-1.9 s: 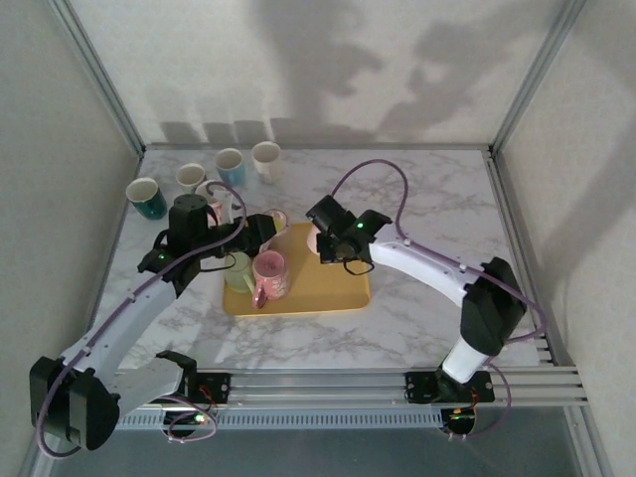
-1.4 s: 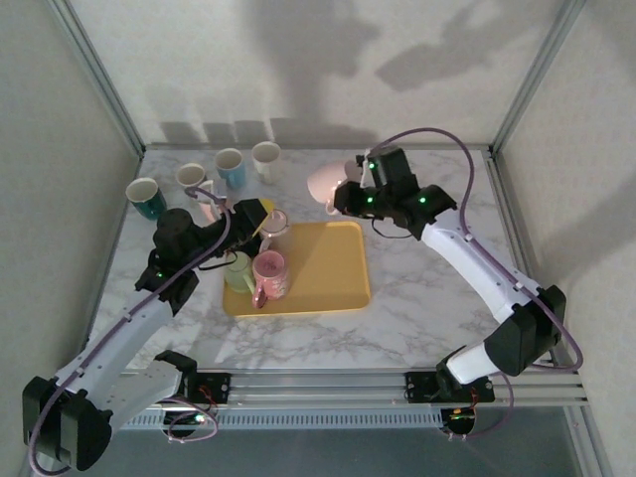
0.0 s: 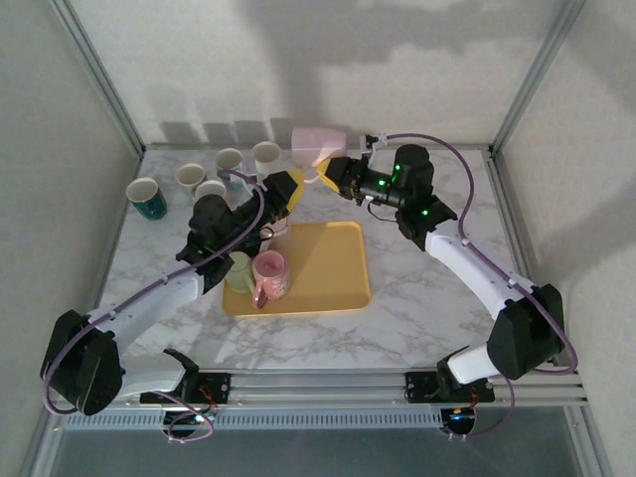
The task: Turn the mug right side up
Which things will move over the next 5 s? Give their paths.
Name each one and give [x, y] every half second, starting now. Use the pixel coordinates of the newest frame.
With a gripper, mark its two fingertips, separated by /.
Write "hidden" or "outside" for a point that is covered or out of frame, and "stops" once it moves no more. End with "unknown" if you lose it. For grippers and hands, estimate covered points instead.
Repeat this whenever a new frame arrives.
plain pale pink mug: [318, 150] [317, 152] [317, 154] [318, 157] [265, 163] hidden hidden hidden hidden [176, 214] [178, 214]
robot's left gripper: [302, 185]/[303, 176] [309, 180]/[310, 171] [311, 174]/[311, 171] [311, 179]/[311, 177] [278, 177]/[281, 175] [191, 204]/[196, 200] [170, 219]/[175, 216] [176, 225]/[180, 222] [178, 229]/[186, 225] [168, 220]/[184, 211] [202, 231]/[217, 222]
robot's right gripper: [318, 169]/[319, 172] [317, 172]/[318, 175] [316, 173]/[317, 176] [320, 177]/[328, 186] [354, 206]/[373, 204] [354, 221]/[375, 218] [350, 226]/[370, 223] [347, 226]/[367, 223] [347, 229]/[367, 226] [347, 227]/[369, 224] [324, 247]/[345, 247]

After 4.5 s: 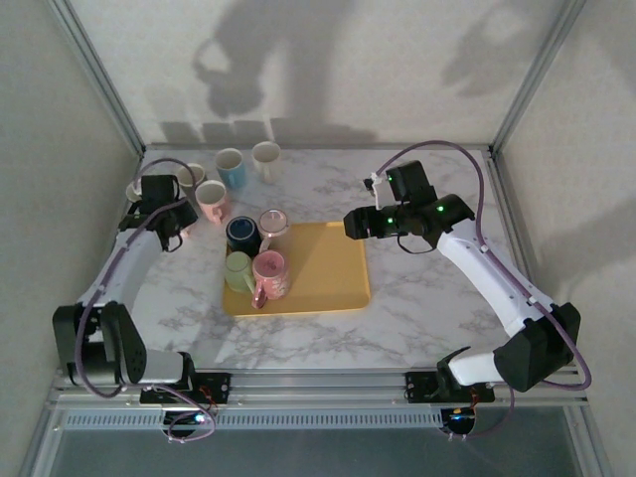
pink ghost-patterned mug: [270, 277] [270, 277] [270, 277] [271, 277] [283, 270] [299, 260] [303, 258] [305, 256] [305, 256] [305, 256] [309, 251]
robot's left gripper: [168, 220]/[184, 211] [203, 231]/[218, 223] [224, 249]/[236, 241] [225, 247]/[238, 240] [228, 246]/[240, 239] [235, 240]/[247, 233] [243, 239]/[253, 233] [245, 250]/[256, 242] [247, 251]/[258, 244] [248, 251]/[259, 244] [252, 248]/[263, 240]
robot's right gripper: [347, 227]/[369, 224] [323, 247]/[344, 248] [283, 268]/[305, 275] [269, 274]/[291, 285] [286, 269]/[309, 275] [315, 243]/[336, 239] [329, 267]/[346, 260] [317, 273]/[332, 266] [317, 278]/[330, 271] [318, 277]/[328, 271] [323, 274]/[328, 271]

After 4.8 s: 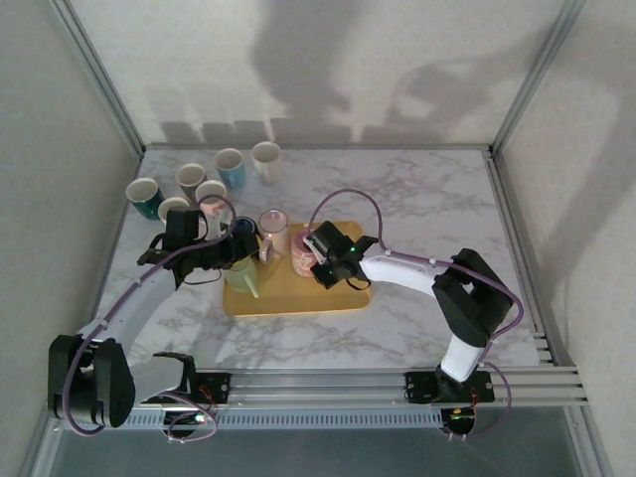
pink ghost-patterned mug: [308, 253] [310, 246] [322, 207] [331, 165] [335, 136] [334, 137] [334, 141] [339, 135] [333, 142] [321, 151] [297, 153]
robot's left gripper: [250, 252]/[261, 244] [254, 241]/[264, 233] [257, 220]/[265, 214] [290, 216]/[291, 213] [306, 194]/[304, 191] [316, 186]/[315, 183] [327, 176]/[327, 172] [331, 167]/[330, 166] [327, 175]/[328, 174] [312, 180]/[315, 179] [286, 175]/[290, 174]
robot's right gripper: [321, 274]/[325, 271] [325, 266]/[330, 263] [337, 240]/[342, 238] [336, 190]/[339, 189] [331, 165]/[333, 166] [330, 166]/[332, 167] [330, 169]/[331, 170] [334, 163]/[335, 163] [335, 174]/[339, 175] [339, 180]/[351, 183] [349, 197]/[365, 198]

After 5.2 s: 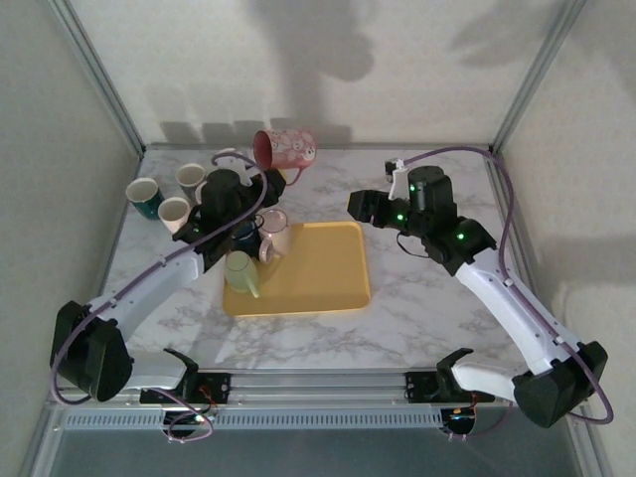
pink ghost-patterned mug: [285, 151] [287, 164] [288, 172] [291, 175] stops
robot's left gripper: [277, 174]/[281, 172] [278, 179]/[283, 177] [279, 183]/[283, 183] [285, 188]/[290, 188] [287, 181]/[298, 180] [275, 170]/[297, 168] [251, 221]/[272, 224] [251, 244]/[271, 247] [254, 244]/[269, 246] [258, 247]/[270, 249] [263, 248]/[268, 249]
robot's right gripper: [349, 200]/[365, 202] [348, 208]/[364, 211] [350, 213]/[367, 217] [352, 213]/[369, 217] [353, 212]/[372, 217] [358, 217]/[378, 220] [359, 230]/[379, 230] [357, 233]/[377, 234] stops

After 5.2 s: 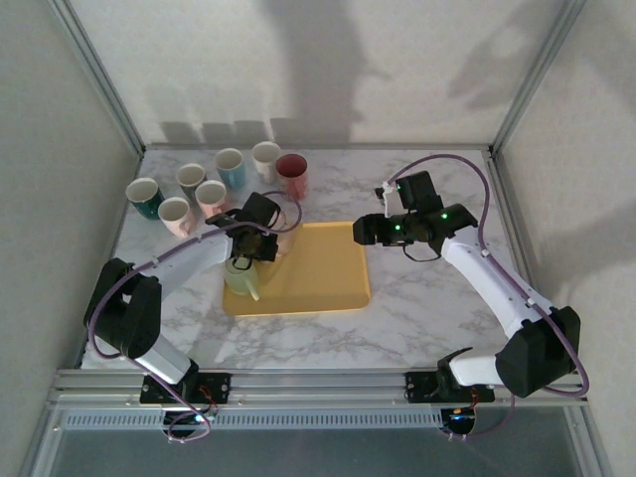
iridescent pink mug: [274, 234] [282, 206] [283, 181] [283, 168] [284, 164] [284, 161] [283, 161] [293, 170] [318, 184] [330, 190] [330, 189]
robot's left gripper: [263, 248]/[267, 249] [267, 224]/[272, 224] [272, 194]/[276, 193] [279, 198]/[280, 196] [278, 188]/[279, 186] [277, 187]/[278, 185] [277, 186]/[277, 184] [269, 196]/[280, 187] [242, 202]/[266, 199] [239, 211]/[264, 208] [242, 216]/[266, 213]
robot's right gripper: [356, 234]/[376, 235] [352, 233]/[371, 233] [340, 221]/[352, 223] [332, 195]/[333, 201] [314, 192]/[314, 200] [296, 190]/[296, 197] [292, 183]/[292, 186] [299, 195]/[301, 196] [335, 208]/[340, 208] [340, 205]/[346, 203] [339, 201]/[344, 198]

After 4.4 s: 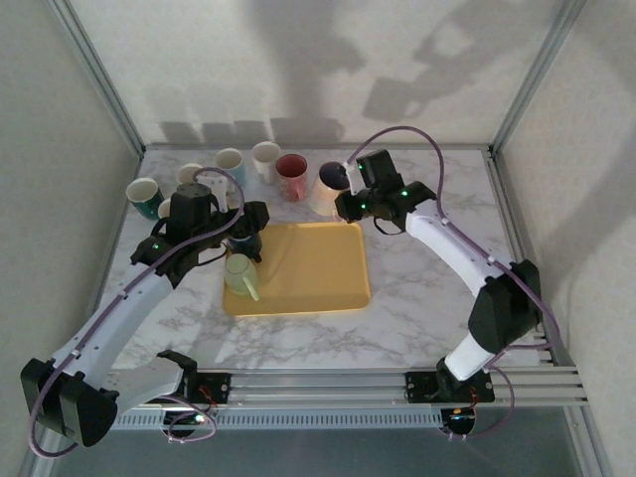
light green mug: [240, 275] [240, 275] [240, 275] [240, 275] [240, 275] [240, 275] hidden [240, 275] [240, 275] [244, 270] [261, 239]
robot's left gripper: [238, 210]/[264, 207] [242, 215]/[266, 212] [244, 218]/[268, 215] [244, 220]/[268, 216] [237, 237]/[258, 225] [252, 274]/[271, 261] [248, 288]/[263, 279] [245, 289]/[256, 283] [244, 287]/[252, 283] [246, 284]/[250, 282] [267, 250]/[271, 248]
robot's right gripper: [340, 205]/[346, 203] [339, 200]/[344, 198] [338, 200]/[342, 198] [335, 200]/[342, 196] [342, 191]/[359, 186] [359, 233]/[375, 231] [355, 241]/[371, 240] [356, 236]/[371, 235] stops

